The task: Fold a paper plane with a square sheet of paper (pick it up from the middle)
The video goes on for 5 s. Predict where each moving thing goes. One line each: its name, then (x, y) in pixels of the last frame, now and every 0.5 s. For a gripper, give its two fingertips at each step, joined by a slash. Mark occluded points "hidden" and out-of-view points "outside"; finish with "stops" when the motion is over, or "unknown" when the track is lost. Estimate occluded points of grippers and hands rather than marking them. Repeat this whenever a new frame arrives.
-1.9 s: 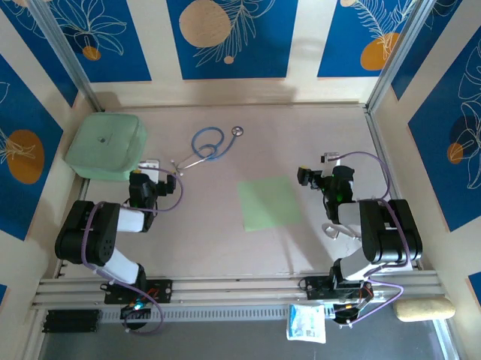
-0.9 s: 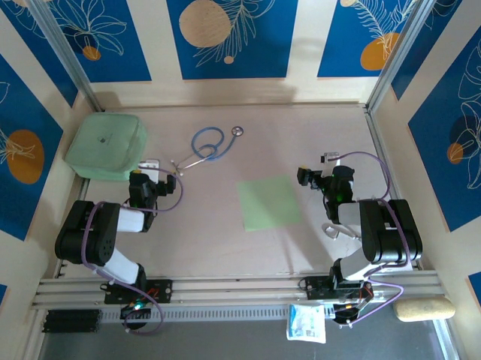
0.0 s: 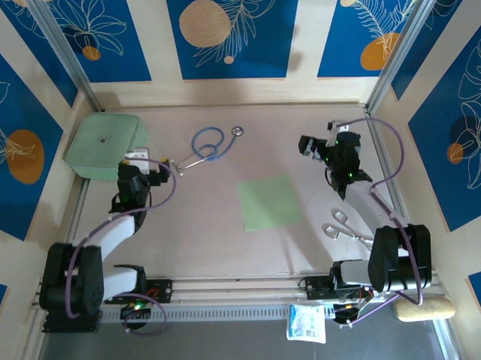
light green paper sheet: (270, 203) (270, 203) (270, 203) (249, 197) (234, 204) stops
robot's left gripper: (133, 160)/(161, 159) (142, 162)/(167, 156) (147, 169)/(170, 160) (152, 173)/(173, 163) (171, 181)/(192, 171) (209, 191)/(235, 192) (222, 198)/(245, 202) (223, 200)/(243, 203) (224, 200)/(242, 203) (221, 197)/(243, 200) (219, 203)/(240, 207)
robot's right gripper: (306, 139)/(331, 142) (264, 176)/(286, 181) (257, 198)/(280, 202) (238, 189)/(260, 199) (225, 183)/(244, 198) (270, 165)/(288, 180) (275, 165)/(294, 179) stops

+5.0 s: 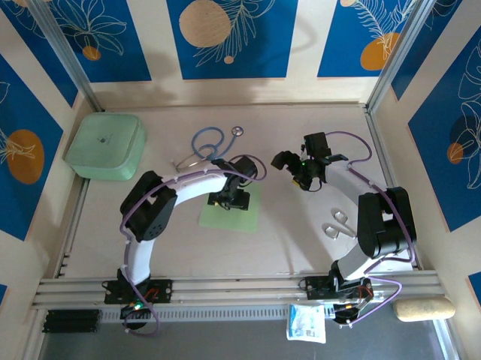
light green paper sheet: (231, 205) (232, 199) (234, 193) (236, 186) (235, 193) (234, 196) (233, 196) (232, 196) (228, 196) (223, 196) (221, 196)
robot's left gripper: (219, 203)/(240, 207) (221, 206)/(240, 209) (229, 205)/(236, 205) (233, 186)/(239, 184) (226, 199)/(230, 196) (224, 200)/(230, 197) (214, 200)/(226, 196) (214, 200)/(229, 197) (211, 200)/(225, 197) (206, 198)/(220, 195) (206, 198)/(217, 196)
robot's right gripper: (276, 166)/(294, 180) (276, 168)/(294, 182) (275, 166)/(291, 180) (271, 162)/(280, 172) (254, 182)/(257, 185) (244, 195)/(245, 196) (244, 195)/(245, 196) (242, 193)/(245, 195) (245, 183)/(249, 186) (245, 184)/(249, 187) (244, 187)/(248, 189)

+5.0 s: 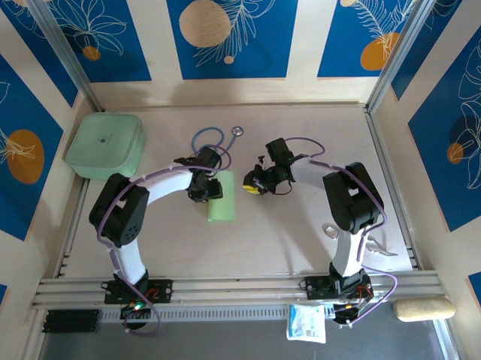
robot's right gripper: (244, 187)/(248, 189) (245, 187)/(248, 190) (245, 187)/(248, 190) (245, 187)/(248, 190) (245, 187)/(248, 190) (244, 188)/(248, 191) (237, 194)/(240, 196) (235, 191)/(238, 193) (228, 191)/(230, 192) (228, 195)/(229, 195) (229, 196)/(229, 196)

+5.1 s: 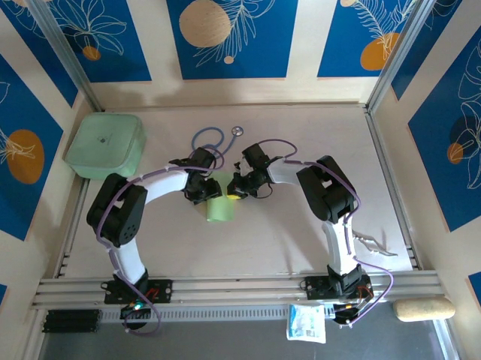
light green paper sheet: (220, 196) (221, 197) (222, 197) (223, 198) (224, 198) (224, 198) (224, 198) (224, 198) (225, 198) (229, 200) (230, 201)
robot's left gripper: (206, 200)/(217, 196) (216, 188)/(223, 185) (221, 195)/(225, 194) (216, 199)/(219, 198) (205, 199)/(207, 198) (219, 201)/(221, 200) (209, 213)/(211, 212) (217, 200)/(219, 199) (204, 208)/(206, 207) (222, 198)/(224, 197) (218, 196)/(220, 195)
robot's right gripper: (230, 196)/(230, 196) (231, 197)/(231, 197) (231, 198)/(232, 198) (232, 198)/(232, 198) (232, 198)/(232, 198) (232, 198)/(232, 198) (232, 198)/(232, 198) (233, 198)/(233, 198) (233, 198)/(234, 198) (238, 201)/(238, 201) (239, 201)/(239, 201)

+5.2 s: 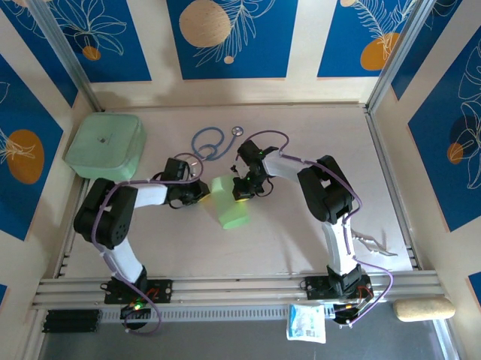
robot's left gripper: (207, 194)/(209, 193) (222, 189)/(224, 188) (214, 187)/(215, 186) (214, 182)/(215, 181) (214, 184)/(215, 183) (215, 178)/(216, 176) (224, 192)/(226, 191) stops
robot's right gripper: (239, 201)/(240, 201) (241, 201)/(241, 201) (241, 201)/(241, 201) (242, 201)/(242, 201) (242, 201)/(242, 201) (243, 200)/(243, 200) (244, 198)/(244, 198) (242, 191)/(242, 191) (230, 205)/(230, 205) (230, 211)/(230, 211) (232, 215)/(232, 215)

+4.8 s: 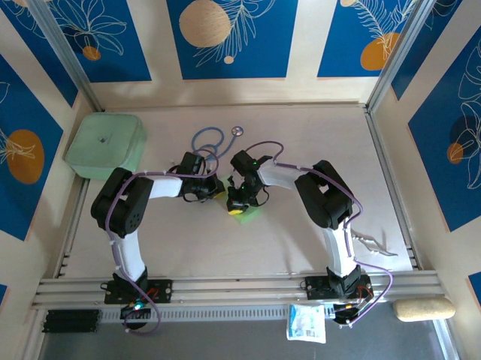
robot's left gripper: (224, 192)/(225, 192) (224, 192)/(224, 192) (225, 192)/(225, 192) (227, 189)/(228, 189) (226, 187)/(231, 185) (231, 193)/(237, 189) (232, 194)/(237, 191) stops
robot's right gripper: (231, 213)/(231, 213) (233, 216)/(233, 216) (243, 226)/(243, 226) (247, 196)/(247, 196) (244, 200)/(244, 200) (248, 200)/(249, 201) (258, 195)/(266, 199) (257, 208)/(265, 212) (255, 211)/(262, 215) (252, 213)/(259, 216) (255, 211)/(259, 213)

